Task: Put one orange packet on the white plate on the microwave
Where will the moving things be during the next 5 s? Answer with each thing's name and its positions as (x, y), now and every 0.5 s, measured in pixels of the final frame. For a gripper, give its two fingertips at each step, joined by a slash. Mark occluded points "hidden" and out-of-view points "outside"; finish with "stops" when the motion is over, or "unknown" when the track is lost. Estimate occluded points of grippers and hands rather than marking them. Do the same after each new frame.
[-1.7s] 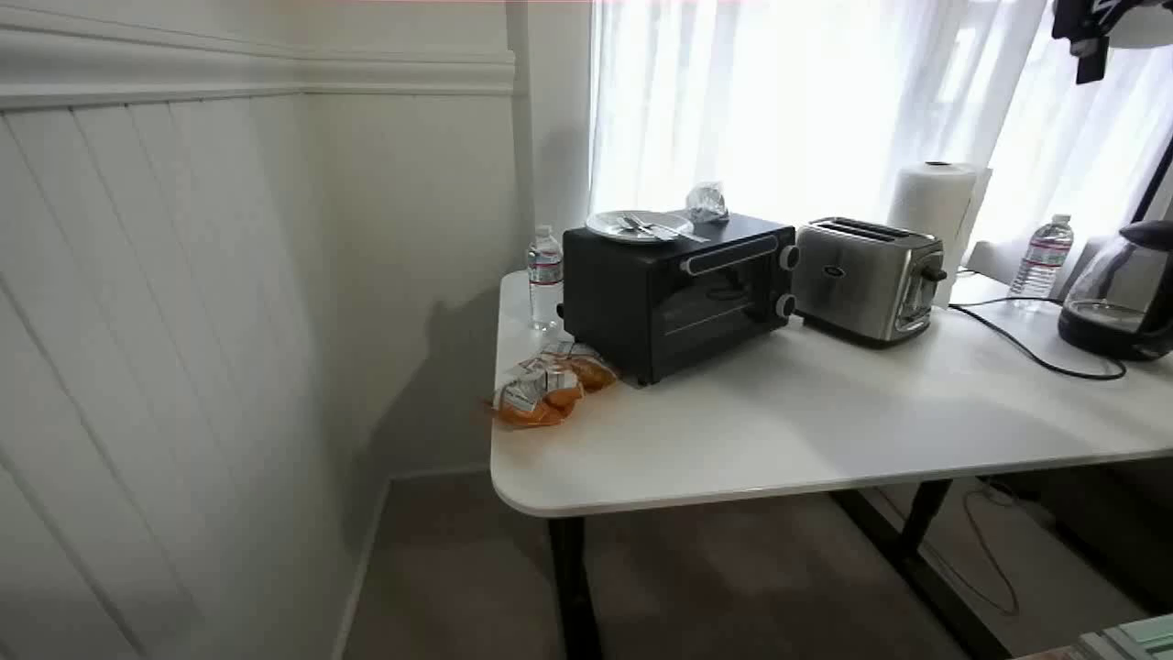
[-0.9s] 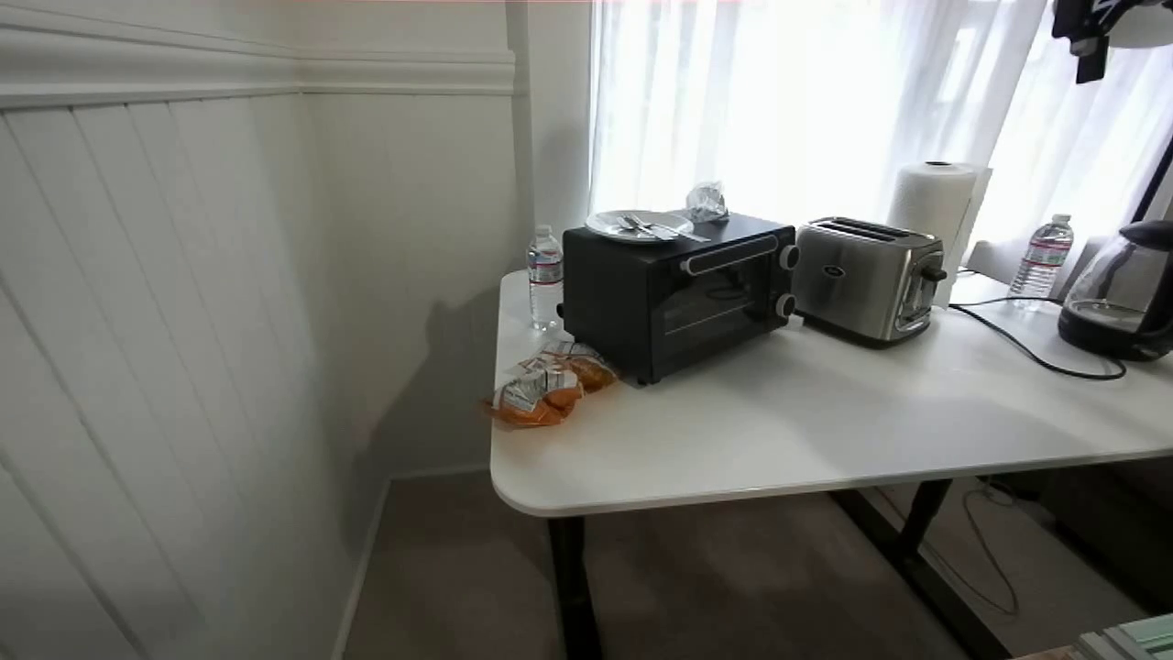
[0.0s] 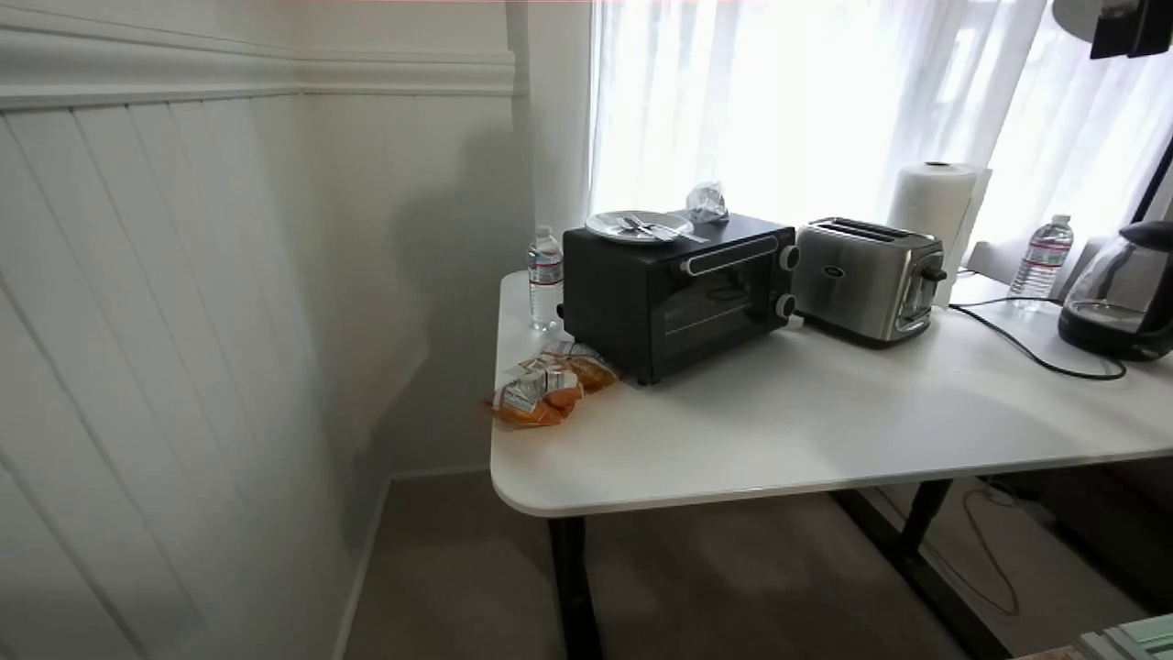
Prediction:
gripper: (1133, 59)/(1102, 59) (1056, 108)/(1061, 135) (975, 154)/(979, 209) (974, 154)/(978, 209) (883, 222)/(913, 298) (754, 320)/(792, 415) (684, 301)/(712, 381) (617, 305)/(639, 398) (574, 352)/(594, 446) (570, 348)/(590, 442) (574, 341)/(598, 424)

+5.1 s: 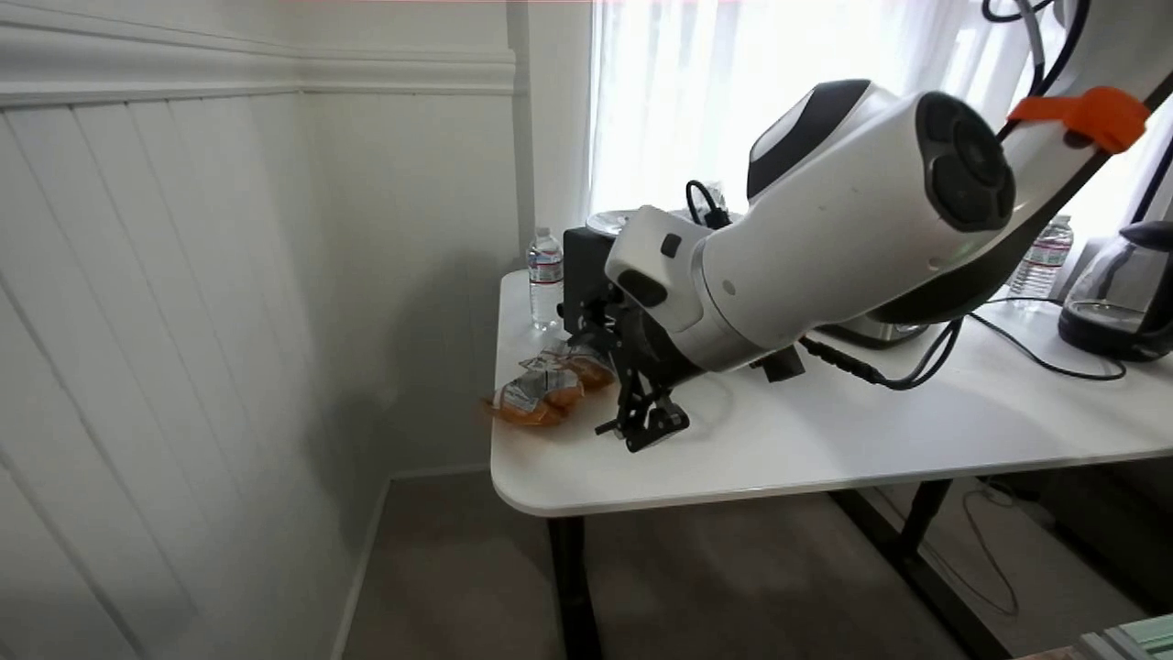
orange and silver snack packet: (537, 396) (537, 396) (537, 396) (537, 396) (536, 396) (531, 393) (528, 391) (528, 394) (532, 356) (537, 314) (543, 272)
gripper: (574, 344)/(598, 425) (563, 351)/(593, 420) (557, 356)/(590, 417) (563, 357)/(595, 414) (556, 368)/(583, 415) (554, 384)/(564, 402) (554, 390)/(556, 392) (554, 393)/(555, 397) (563, 366)/(563, 369) (577, 328)/(578, 331) (566, 254)/(565, 257)

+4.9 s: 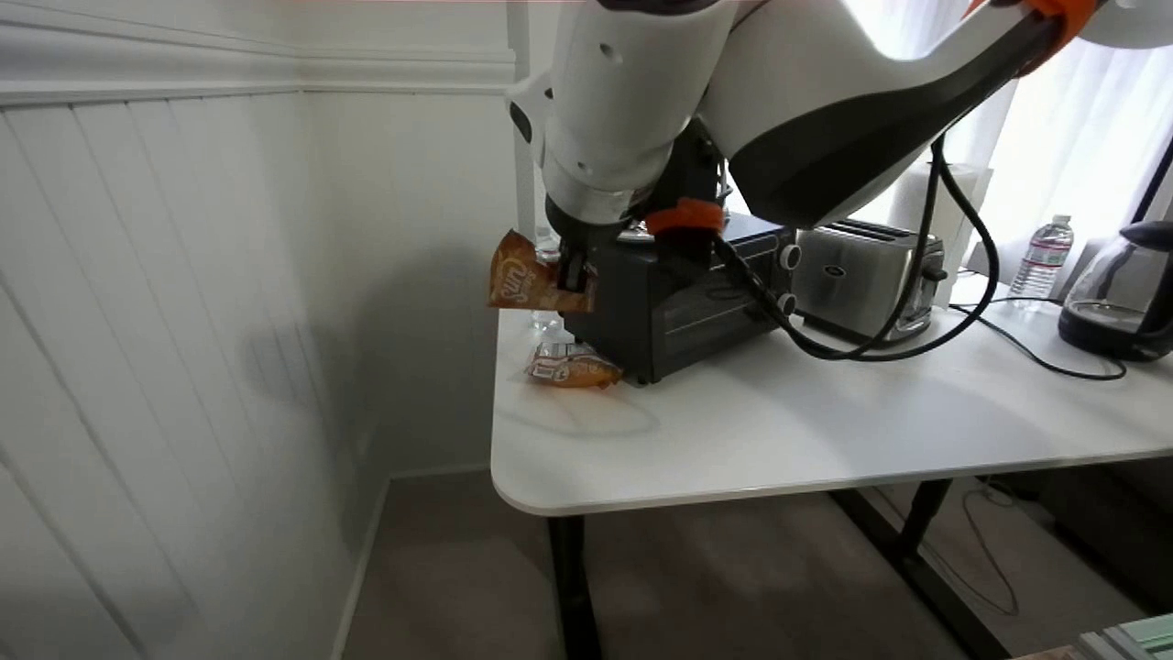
orange and silver snack packet: (541, 279) (558, 228) (575, 178) (597, 151) (616, 184) (622, 204) stops
gripper: (567, 264)/(566, 266) (567, 200)/(566, 202) (588, 148)/(586, 150) (618, 138)/(617, 140) (640, 160)/(639, 162) (646, 169)/(644, 176) (653, 156)/(642, 197) (665, 137)/(645, 204) (689, 144)/(659, 203) (709, 159)/(672, 205) (706, 159)/(669, 204)

